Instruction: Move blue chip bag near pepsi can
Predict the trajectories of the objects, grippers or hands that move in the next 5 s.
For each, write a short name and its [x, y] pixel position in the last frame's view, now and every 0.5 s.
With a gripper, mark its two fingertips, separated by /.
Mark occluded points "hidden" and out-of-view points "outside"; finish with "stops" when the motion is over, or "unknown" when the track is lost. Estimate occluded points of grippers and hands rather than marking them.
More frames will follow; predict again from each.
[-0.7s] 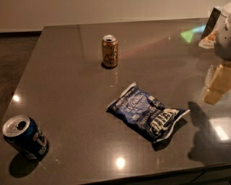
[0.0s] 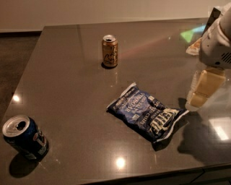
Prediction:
blue chip bag: [146, 113] [146, 113] [146, 113] [146, 113] [146, 113] [145, 112] [140, 109] [132, 107] [119, 108] [104, 114] [97, 122]
robot gripper: [191, 109]/[187, 52] [181, 122]/[174, 65] [174, 133]/[166, 76] [169, 138]/[160, 82] [164, 140]/[156, 87] [159, 135]/[153, 96] [152, 127]/[148, 99] [145, 117]/[143, 101] [133, 116]/[131, 103] [118, 122]/[116, 108] [112, 129]/[110, 115]

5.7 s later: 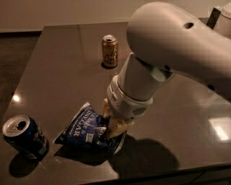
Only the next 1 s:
blue chip bag: [92, 131] [91, 133] [93, 136]
robot gripper: [107, 138]/[104, 123] [107, 140]/[101, 122] [109, 144]/[97, 116]

